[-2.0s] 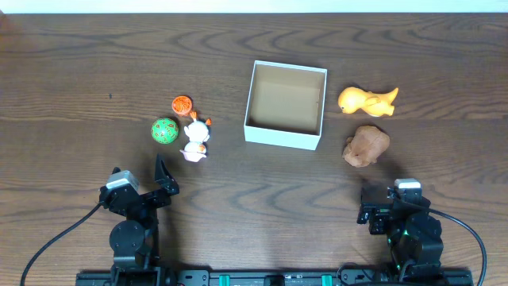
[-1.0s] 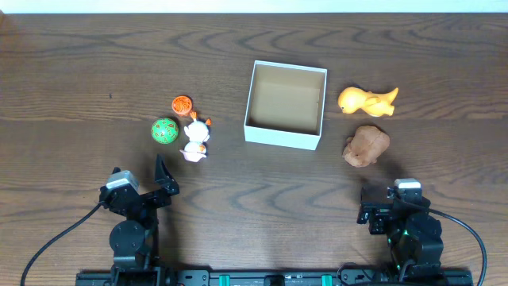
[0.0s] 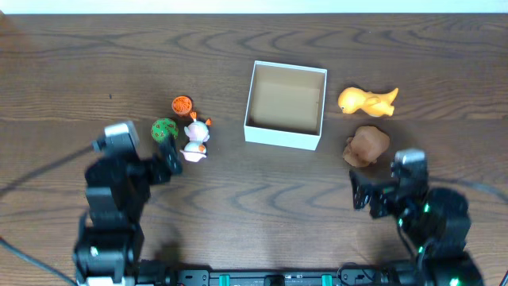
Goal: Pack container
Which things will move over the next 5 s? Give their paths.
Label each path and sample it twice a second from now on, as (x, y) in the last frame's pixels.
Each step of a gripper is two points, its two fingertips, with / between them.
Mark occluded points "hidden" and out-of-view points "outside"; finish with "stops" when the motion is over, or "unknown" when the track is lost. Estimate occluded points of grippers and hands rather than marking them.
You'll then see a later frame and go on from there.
brown plush animal: (366, 146) (366, 146) (366, 146) (366, 146) (366, 137) (347, 88) (305, 74) (306, 98) (301, 89) (282, 76) (273, 92)
robot's left gripper: (129, 144)/(170, 134) (127, 125)/(168, 112) (122, 132)/(163, 118) stops
robot's right gripper: (352, 168)/(392, 160) (358, 125)/(400, 120) (351, 137)/(389, 137) (349, 148)/(384, 150) (364, 149)/(373, 149) (336, 84)/(347, 84) (285, 79)/(295, 79) (298, 104)/(307, 103) (301, 96)/(310, 95) (272, 81)/(280, 80) (259, 98)/(284, 97)

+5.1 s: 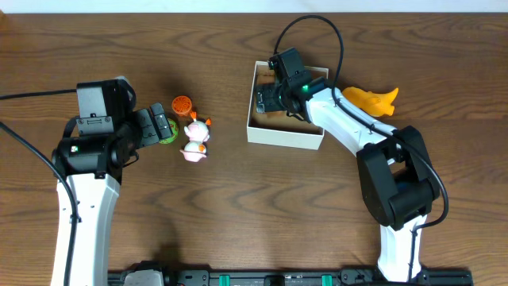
yellow rubber toy animal: (367, 102) (367, 102) (367, 102) (367, 102) (366, 104) (366, 105) (353, 91) (322, 80) (298, 100) (282, 117) (294, 120)
robot's right gripper: (256, 97)/(285, 94) (269, 84)/(301, 79) (347, 80)/(388, 83) (366, 101)/(403, 109) (368, 103)/(402, 114) (376, 112)/(376, 112) (372, 79)/(373, 79) (319, 90)/(319, 90) (285, 109)/(286, 109) (274, 116)/(293, 116) (286, 98)/(309, 97)

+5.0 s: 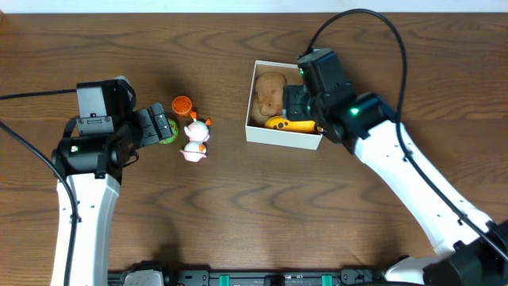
white and pink duck toy: (196, 138) (196, 138) (196, 138) (196, 138) (196, 138) (198, 140) (200, 128) hidden hidden hidden (301, 95)
robot's left gripper: (122, 132)/(163, 118) (122, 132)/(163, 118) (136, 135)/(174, 120) (150, 131)/(186, 124) (173, 139)/(202, 141) (187, 147)/(210, 150) (193, 153)/(200, 154) (231, 78)/(239, 80) (297, 87)/(298, 88) (296, 82)/(308, 98) (263, 70)/(290, 101)
robot's right gripper: (286, 98)/(309, 97) (319, 103)/(344, 106) (368, 100)/(406, 116) (381, 103)/(418, 122) (381, 107)/(418, 125) stops

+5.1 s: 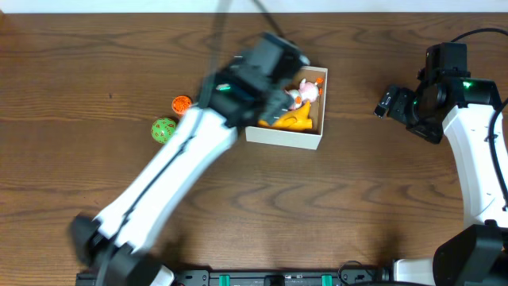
green patterned ball: (164, 130) (164, 130) (164, 130) (164, 131) (187, 117) (244, 81) (278, 60) hidden hidden hidden hidden
robot's left gripper: (246, 67)/(277, 99) (141, 99)/(182, 101) (141, 128)/(178, 125) (152, 142)/(180, 140) (154, 138)/(173, 137) (213, 72)/(234, 75) (288, 78)/(305, 86) (282, 82)/(315, 98) (229, 56)/(270, 69) (287, 76)/(317, 99) (291, 85)/(315, 107)

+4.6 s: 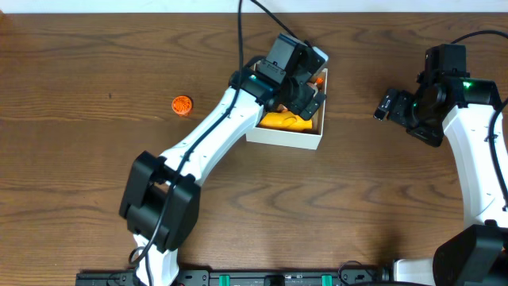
white cardboard box: (287, 105) (287, 105) (282, 106) (276, 108) (271, 110) stops
yellow rubber toy animal: (287, 119) (287, 119) (282, 122) (277, 125) (272, 128) stops
white and pink duck toy: (301, 95) (301, 95) (297, 97) (293, 100) (289, 102) stops
robot's left gripper: (291, 77)/(320, 101) (291, 86)/(314, 107) (277, 105)/(288, 114) (266, 103)/(284, 118) (264, 108)/(287, 126) (266, 85)/(294, 107) (277, 93)/(293, 105) (276, 103)/(290, 114) (269, 105)/(283, 117) (246, 117)/(262, 128) (242, 92)/(267, 107)

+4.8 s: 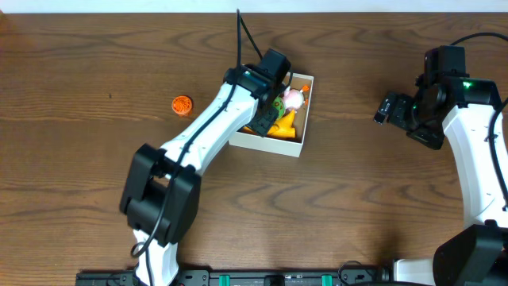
robot's left gripper: (239, 110)/(260, 125) (254, 87)/(279, 101) (199, 77)/(227, 87) (160, 84)/(192, 87) (167, 102)/(197, 105) (172, 106)/(198, 109) (175, 110)/(194, 112) (173, 108)/(191, 110) (207, 77)/(227, 84) (285, 89)/(300, 100) (262, 74)/(292, 98)

